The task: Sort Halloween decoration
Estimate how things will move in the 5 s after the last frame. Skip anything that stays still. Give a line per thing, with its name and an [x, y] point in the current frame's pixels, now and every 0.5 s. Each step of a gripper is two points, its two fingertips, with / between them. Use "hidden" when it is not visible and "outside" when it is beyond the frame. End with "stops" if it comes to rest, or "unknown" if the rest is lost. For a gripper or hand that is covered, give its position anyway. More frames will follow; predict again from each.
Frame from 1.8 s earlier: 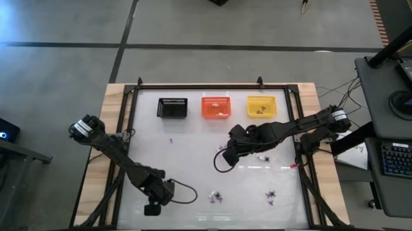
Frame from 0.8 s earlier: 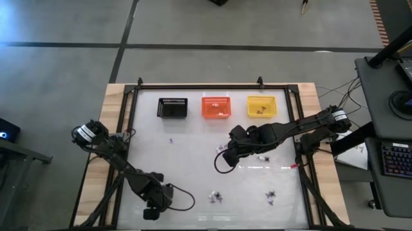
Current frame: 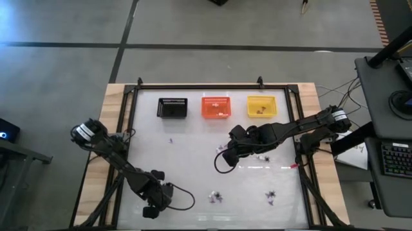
robot's left gripper: [159, 198]/[159, 198] [160, 195]/[160, 195] [169, 172]/[169, 172] [169, 135]/[169, 135] [166, 111]/[166, 111] [170, 110]/[170, 110] [174, 107]/[174, 107] [168, 108]/[169, 111] [161, 105]/[162, 108] [159, 102]/[160, 105] [159, 102]/[160, 106]
robot's right gripper: [232, 149]/[235, 147] [232, 148]/[235, 146] [232, 147]/[234, 145] [231, 136]/[234, 134] [236, 123]/[238, 121] [243, 115]/[246, 112] [244, 114]/[246, 112] [243, 117]/[245, 115] [238, 128]/[241, 126] [247, 158]/[250, 157] [262, 192]/[265, 191]

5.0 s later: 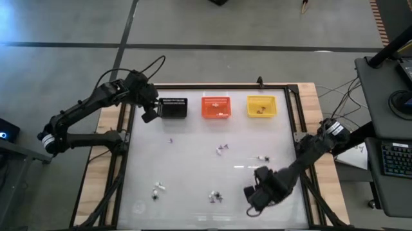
robot's right gripper: [262, 192]/[265, 191] [268, 204]/[271, 202] [271, 204]/[274, 202] [274, 204]/[275, 204] [270, 207]/[270, 207] [255, 176]/[255, 176] [255, 132]/[255, 132] [264, 107]/[264, 107] [262, 104]/[262, 104] [261, 104]/[261, 104] [258, 104]/[261, 102]

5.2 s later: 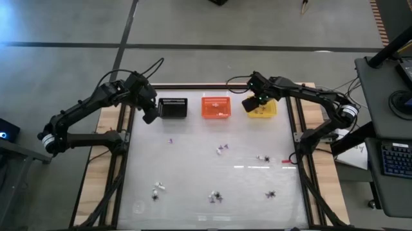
robot's left gripper: [156, 106]/[158, 109] [160, 112]/[161, 115] [162, 124]/[162, 127] [162, 124]/[162, 127] [161, 125]/[161, 128] [161, 125]/[161, 128] [161, 125]/[161, 128] [162, 121]/[162, 124] [164, 120]/[165, 123] [166, 121]/[167, 124] [165, 126]/[166, 129]
robot's right gripper: [252, 103]/[256, 101] [245, 117]/[249, 115] [231, 134]/[235, 133] [218, 148]/[222, 147] [218, 153]/[222, 151] [218, 152]/[220, 151] [217, 147]/[217, 146] [219, 118]/[219, 118] [223, 107]/[223, 107] [222, 108]/[224, 106] [228, 112]/[232, 108]

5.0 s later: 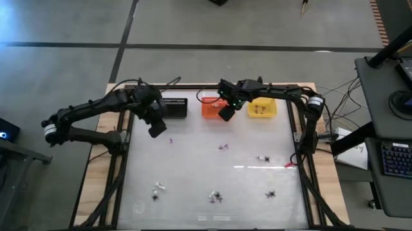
robot's left gripper: [165, 126]/[166, 129] [166, 140]/[166, 143] [165, 143]/[166, 147] [165, 146]/[165, 150] [163, 152]/[163, 156] [163, 153]/[163, 157] [164, 153]/[163, 157] [164, 153]/[164, 157] [165, 153]/[164, 157] [165, 152]/[165, 156] [166, 145]/[166, 149]
robot's right gripper: [228, 112]/[232, 108] [230, 127]/[234, 123] [228, 153]/[233, 149] [224, 177]/[230, 173] [219, 189]/[224, 185] [217, 200]/[221, 195] [219, 202]/[224, 197] [219, 199]/[222, 196] [219, 196]/[219, 196] [223, 192]/[223, 192] [244, 160]/[244, 160]

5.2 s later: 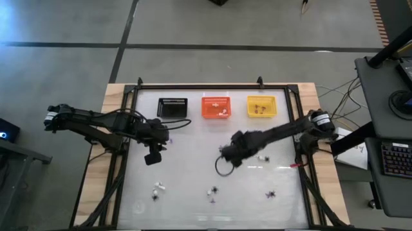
robot's left gripper: [166, 145]/[166, 149] [167, 138]/[167, 142] [167, 126]/[168, 130] [170, 122]/[171, 125] [171, 123]/[172, 127] [178, 131]/[179, 135] [184, 140]/[185, 145] [189, 157]/[191, 162] [193, 171]/[194, 176] [200, 176]/[202, 182] [207, 186]/[210, 191]
robot's right gripper: [247, 150]/[247, 150] [262, 126]/[262, 126] [268, 110]/[268, 110] [266, 105]/[267, 105] [264, 105]/[268, 104] [261, 97]/[265, 96] [256, 105]/[260, 104] [249, 118]/[253, 117] [247, 125]/[251, 124] stops

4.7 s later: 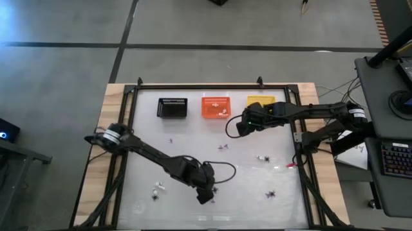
robot's left gripper: [205, 181]/[207, 186] [207, 191]/[210, 196] [207, 190]/[209, 194] [204, 187]/[204, 187] [197, 174]/[197, 174] [197, 155]/[197, 155] [199, 125]/[199, 125] [205, 110]/[205, 110] [208, 107]/[208, 110] [200, 110]/[200, 114] [190, 109]/[190, 114]
robot's right gripper: [247, 126]/[251, 124] [248, 127]/[252, 125] [248, 127]/[252, 125] [248, 126]/[252, 125] [251, 132]/[256, 130] [256, 135]/[261, 134] [256, 133]/[260, 132] [256, 130]/[261, 129] [257, 128]/[261, 127] [257, 132]/[261, 130] [257, 149]/[262, 147]

